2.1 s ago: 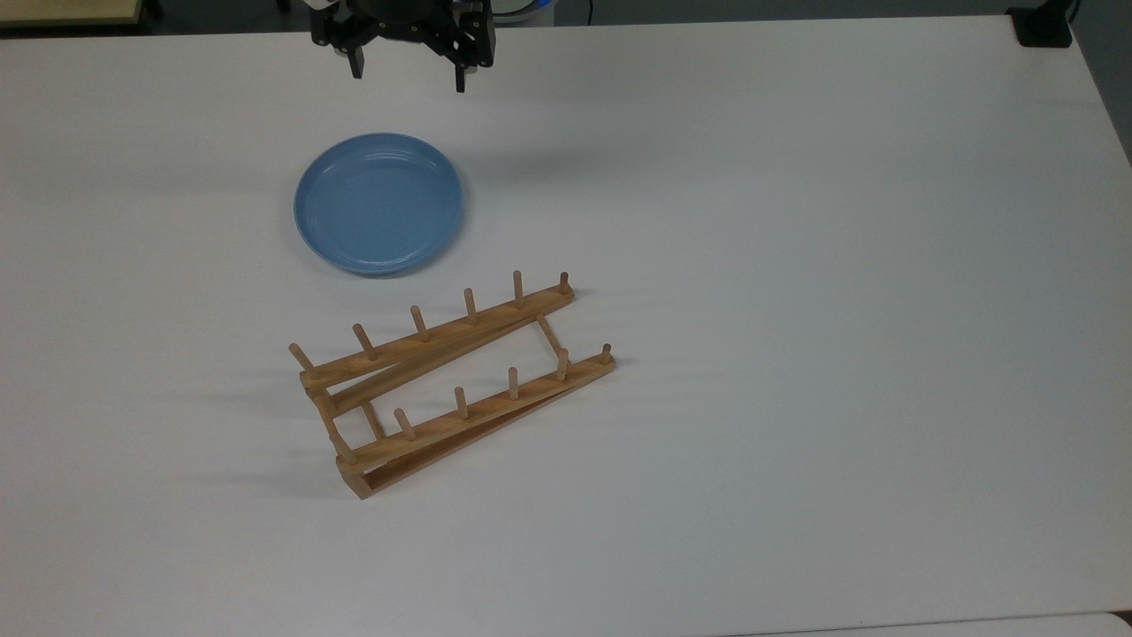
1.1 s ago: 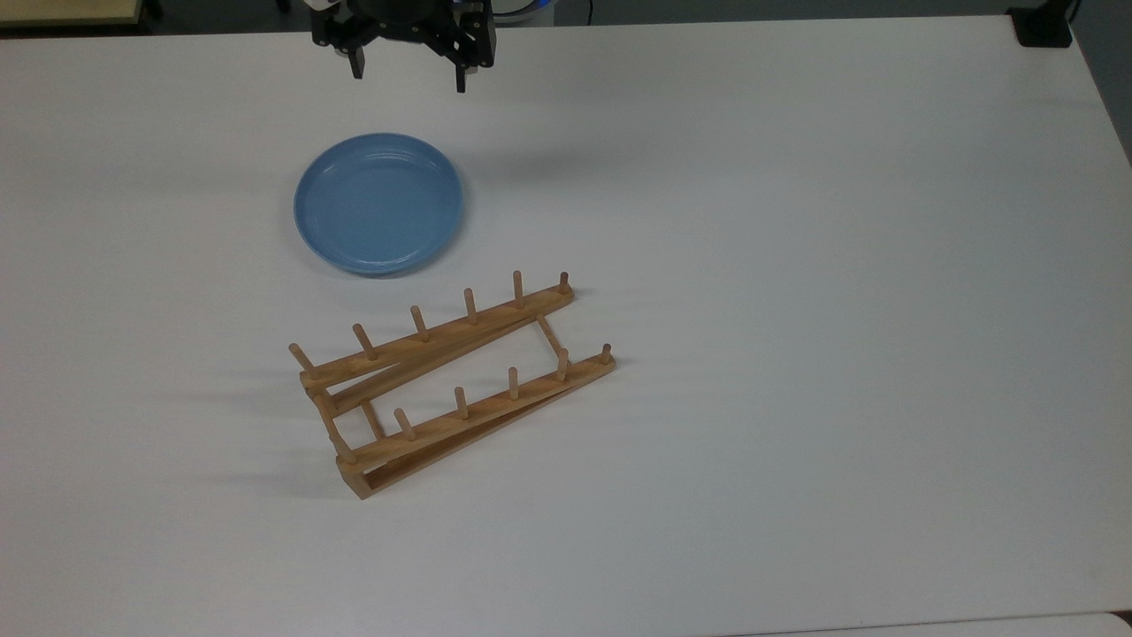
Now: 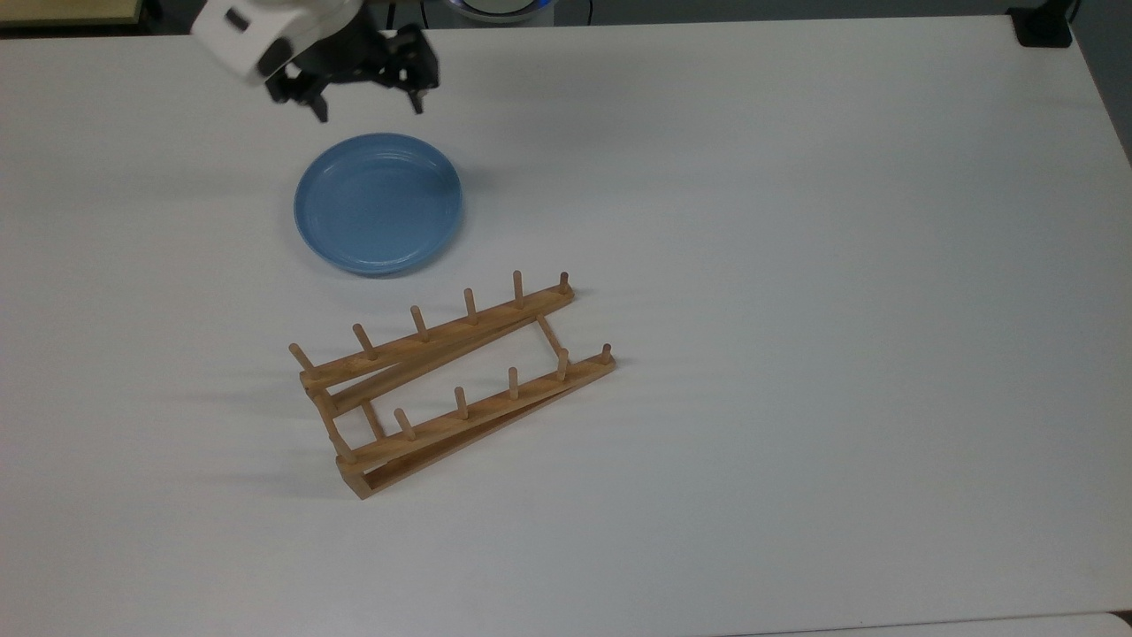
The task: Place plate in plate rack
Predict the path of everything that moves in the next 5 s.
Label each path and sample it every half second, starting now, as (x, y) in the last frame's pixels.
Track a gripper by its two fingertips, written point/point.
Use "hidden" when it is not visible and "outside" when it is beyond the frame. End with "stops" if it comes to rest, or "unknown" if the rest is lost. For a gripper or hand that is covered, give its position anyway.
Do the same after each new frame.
gripper: (330, 113)/(417, 106) (276, 183)/(348, 175) (281, 208)/(332, 200) (285, 223)/(330, 214) (305, 227)/(320, 224) (301, 227)/(314, 224) (271, 204)/(271, 204) (267, 186)/(277, 183) (242, 215)/(311, 198) (262, 229)/(318, 215) (295, 239)/(329, 230)

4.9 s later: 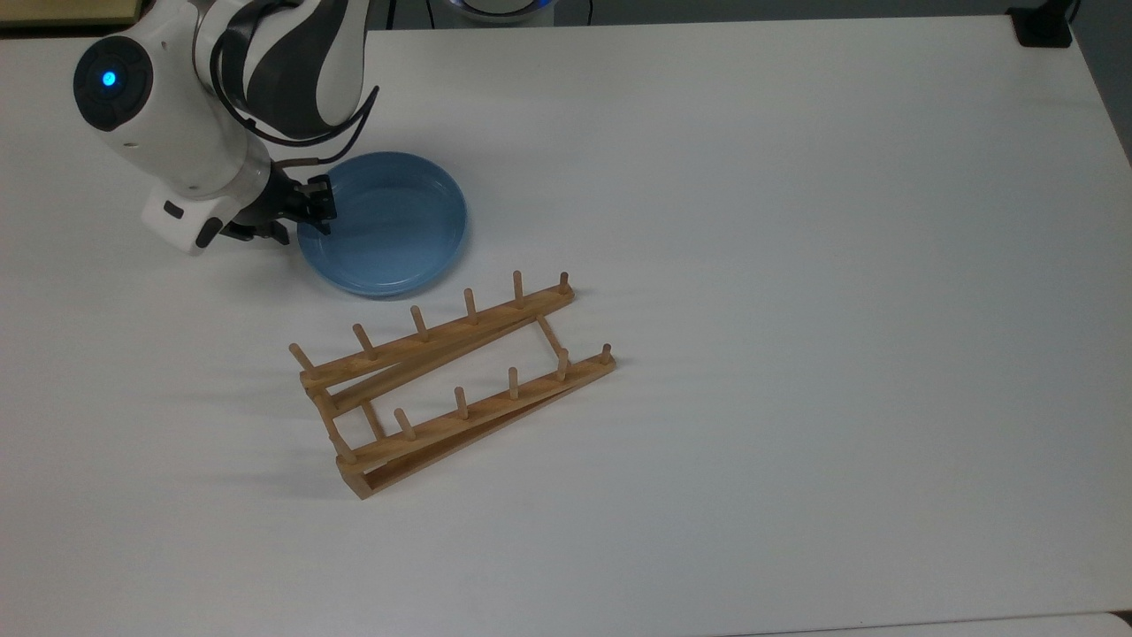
blue plate: (382, 223) (389, 227) (383, 230) (384, 239) (384, 239) (384, 239) (384, 239) (384, 239) (387, 251) (339, 209) (284, 183)
gripper: (289, 237)/(326, 228) (315, 246)/(327, 243) (305, 242)/(316, 239) (229, 198)/(230, 197) (251, 201)/(287, 194) (267, 233)/(312, 225) (286, 245)/(315, 239) (311, 263)/(322, 261) (314, 265)/(321, 264) (265, 215)/(270, 214) (182, 183)/(188, 181)

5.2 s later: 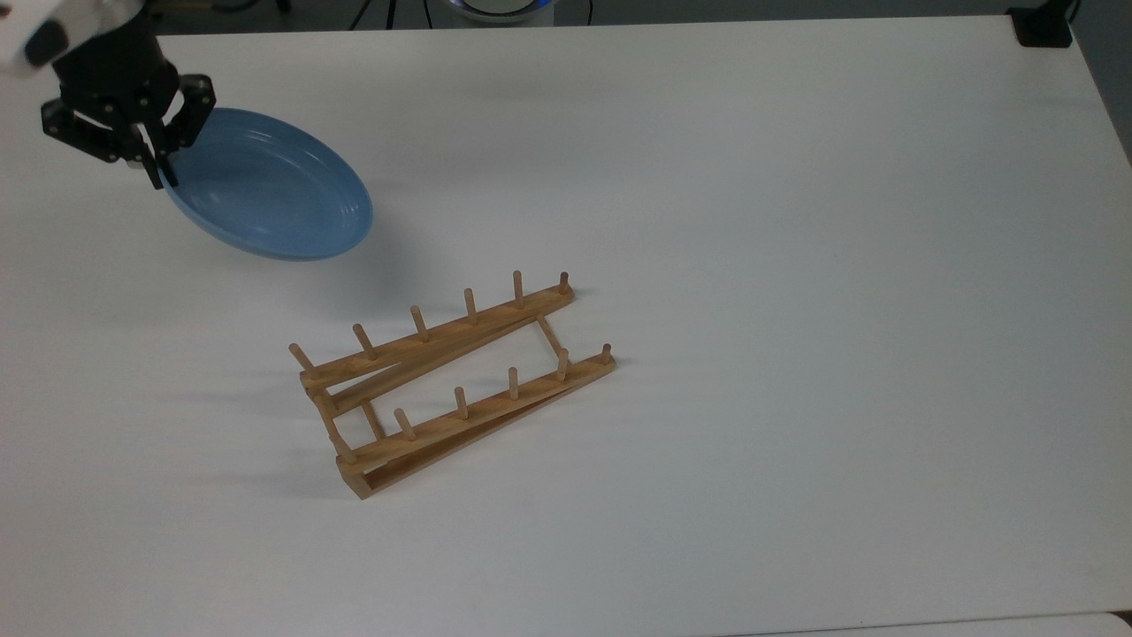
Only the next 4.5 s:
blue plate: (267, 184) (283, 231) (369, 290) (423, 312) (461, 320) (443, 322) (437, 317) (446, 322) stops
gripper: (163, 181)/(170, 180) (159, 195)/(167, 195) (294, 249)/(301, 250) (388, 300)/(394, 300) (398, 300)/(404, 300) (380, 289)/(386, 289) (371, 284)/(377, 284) (385, 294)/(391, 294) (374, 304)/(408, 304) (429, 298)/(518, 306)

